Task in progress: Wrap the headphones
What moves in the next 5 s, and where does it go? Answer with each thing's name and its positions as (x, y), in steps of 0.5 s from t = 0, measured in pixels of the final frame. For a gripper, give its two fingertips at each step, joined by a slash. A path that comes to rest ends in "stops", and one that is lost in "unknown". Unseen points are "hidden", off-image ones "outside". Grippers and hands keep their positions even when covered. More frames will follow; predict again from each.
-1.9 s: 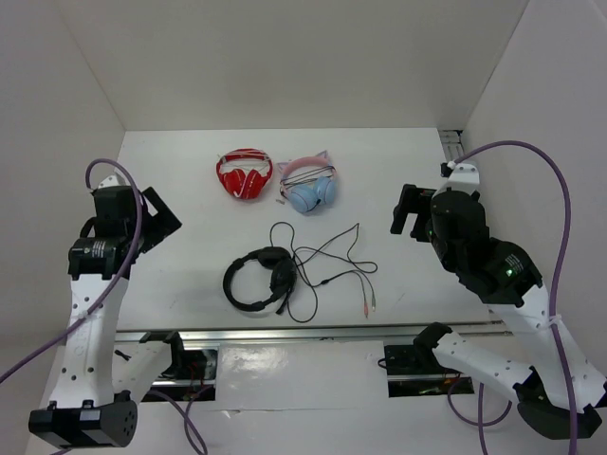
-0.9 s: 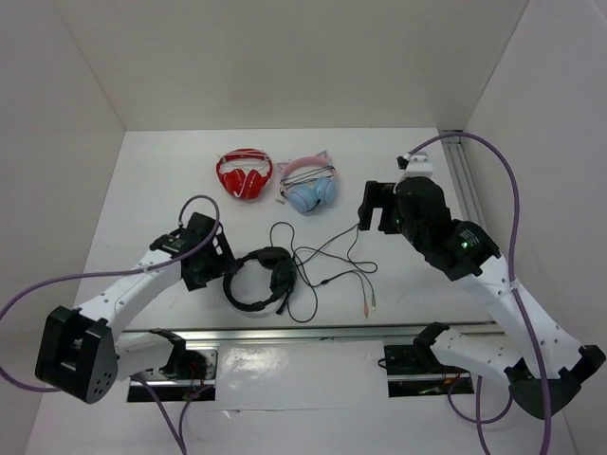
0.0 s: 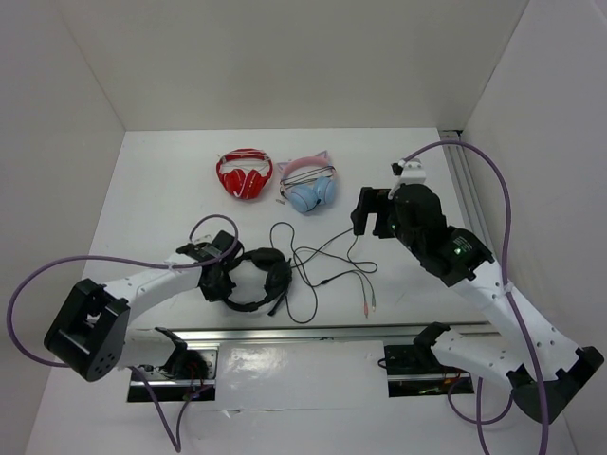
black wired headset: (255, 280) (254, 230) (249, 171) (252, 146) (253, 148) (244, 146) (237, 139) (227, 131) (209, 133) (215, 149) (256, 180)
robot's left gripper: (222, 297)/(223, 297) (217, 244)/(217, 244) (205, 176)/(205, 176) (206, 151)/(206, 151) (209, 154)/(209, 154) (203, 153)/(203, 153) (200, 159)/(200, 159) (205, 168)/(206, 168) (189, 170)/(190, 170) (187, 183)/(187, 183) (220, 184)/(220, 184)
robot's right gripper: (353, 214)/(388, 213) (343, 223)/(375, 217) (316, 238)/(338, 218) (305, 228)/(325, 205) (293, 220)/(307, 204) (294, 208)/(294, 208) (289, 204)/(289, 204) (294, 207)/(294, 207) (261, 236)/(261, 236) (233, 240)/(233, 240) (291, 183)/(291, 183)

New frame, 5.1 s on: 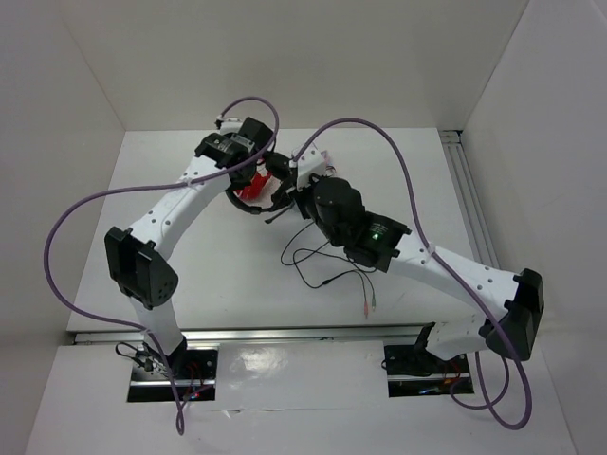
black wired headset: (263, 185) (291, 211) (297, 215) (300, 228) (293, 223) (287, 203) (271, 184) (244, 162) (216, 141) (240, 192) (269, 207)
robot's left gripper: (224, 186)/(224, 186) (254, 204)/(254, 204) (258, 207)/(258, 207) (263, 227)/(263, 227) (249, 208)/(249, 208) (246, 193)/(246, 193) (226, 177)/(227, 177) (177, 162)/(178, 162) (179, 161)/(179, 161) (208, 196)/(208, 196) (231, 200)/(232, 200)
robot's right gripper: (299, 182)/(299, 182) (332, 175)/(332, 175) (311, 174)/(312, 173) (315, 170)/(321, 163) (306, 194)/(316, 179) (292, 207)/(300, 194) (262, 212)/(269, 202) (266, 234)/(266, 234) (238, 255)/(238, 255) (258, 206)/(258, 206) (301, 169)/(301, 169)

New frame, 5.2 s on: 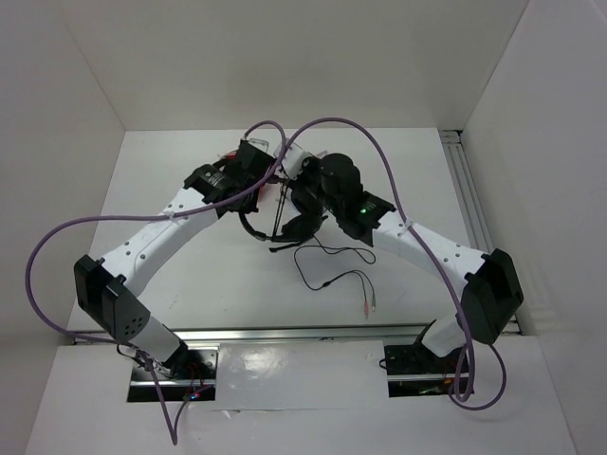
black wired headset: (282, 213) (290, 226) (276, 197) (248, 152) (221, 142) (209, 158) (232, 190) (264, 220) (270, 227) (243, 195) (214, 148)
robot's left gripper: (244, 204)/(244, 205) (256, 210)/(256, 210) (241, 190)/(241, 190) (200, 150)/(201, 150) (167, 146)/(167, 146) (166, 171)/(166, 171) (186, 204)/(187, 204) (236, 218)/(236, 218) (224, 219)/(224, 219) (197, 189)/(197, 189) (163, 162)/(163, 162)
robot's right gripper: (299, 160)/(300, 159) (304, 163)/(307, 159) (264, 196)/(269, 189) (255, 229)/(260, 222) (252, 258)/(252, 258) (227, 279)/(227, 279) (252, 205)/(252, 205) (296, 169)/(298, 168) (263, 196)/(266, 190) (244, 237)/(246, 234) (252, 272)/(252, 272)

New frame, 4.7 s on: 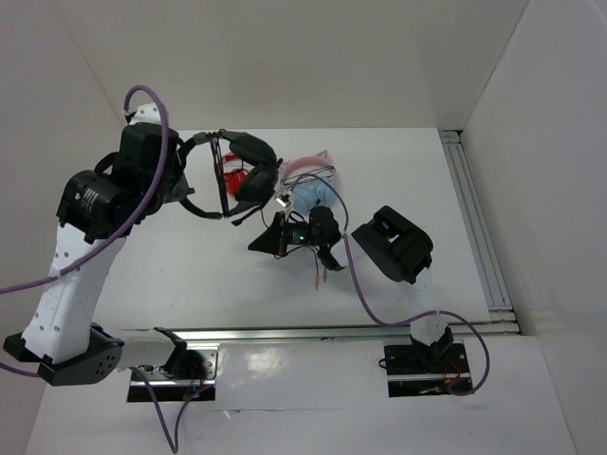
black wired headset: (230, 175) (204, 130) (215, 170) (239, 221) (293, 246) (280, 215) (273, 192) (270, 182) (266, 176) (262, 174) (244, 164)
robot's left gripper: (180, 180)/(181, 180) (161, 149)/(162, 149) (167, 182)/(167, 181) (200, 223)/(201, 222) (258, 235)/(258, 235) (242, 197)/(243, 198) (230, 182)/(231, 182) (225, 176)/(225, 176) (219, 174)/(219, 174) (215, 173)/(216, 173) (196, 171)/(196, 170)
robot's right gripper: (248, 247)/(248, 247) (248, 288)/(248, 288) (230, 279)/(230, 279) (278, 182)/(278, 182) (315, 165)/(315, 165) (271, 179)/(271, 179) (232, 229)/(233, 227) (237, 239)/(238, 236) (246, 246)/(247, 244) (248, 248)/(248, 246) (249, 261)/(250, 259)

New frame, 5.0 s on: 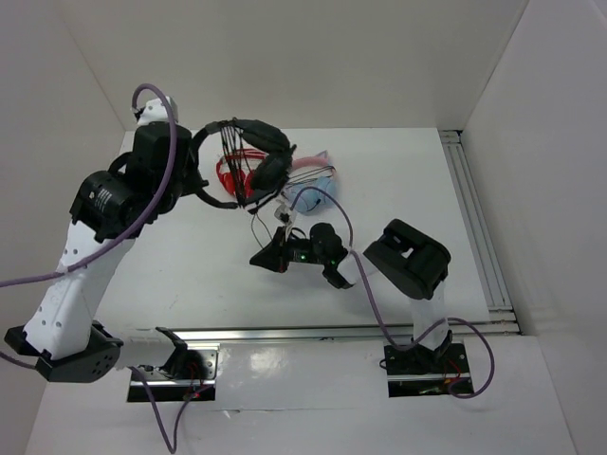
black wired headset: (244, 164) (227, 162) (235, 196) (265, 240) (275, 244) (278, 242) (272, 239) (243, 224) (196, 188) (171, 169) (166, 165)
robot's left gripper: (196, 171)/(196, 170) (184, 177)/(184, 177) (193, 203)/(193, 202) (232, 240)/(233, 240) (236, 234)/(237, 234) (240, 235)/(240, 235) (236, 232)/(236, 232) (206, 234)/(206, 234) (165, 221)/(165, 221) (147, 186)/(147, 186) (136, 195)/(153, 176)
robot's right gripper: (249, 261)/(250, 260) (238, 286)/(238, 284) (245, 245)/(246, 243) (286, 211)/(288, 209) (297, 209)/(298, 207) (299, 207)/(305, 197) (321, 194)/(338, 180) (325, 190)/(350, 177) (301, 204)/(325, 188) (282, 223)/(304, 202) (278, 234)/(299, 212)

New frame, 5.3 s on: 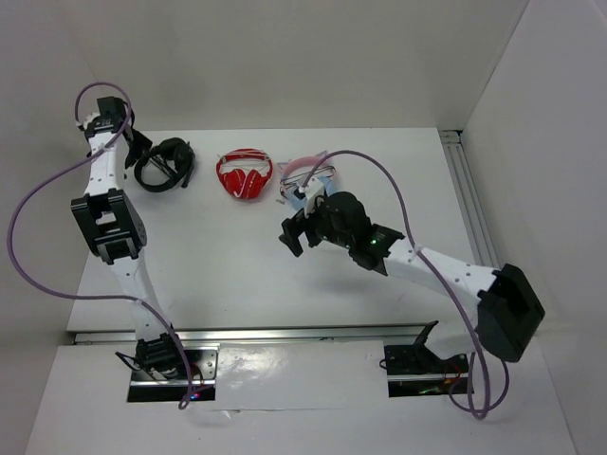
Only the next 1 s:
robot's left gripper: (125, 177)/(143, 155) (181, 189)/(212, 175) (146, 251)/(180, 239)
robot's right gripper: (280, 237)/(302, 214) (337, 212)/(374, 202) (402, 236)/(440, 232)

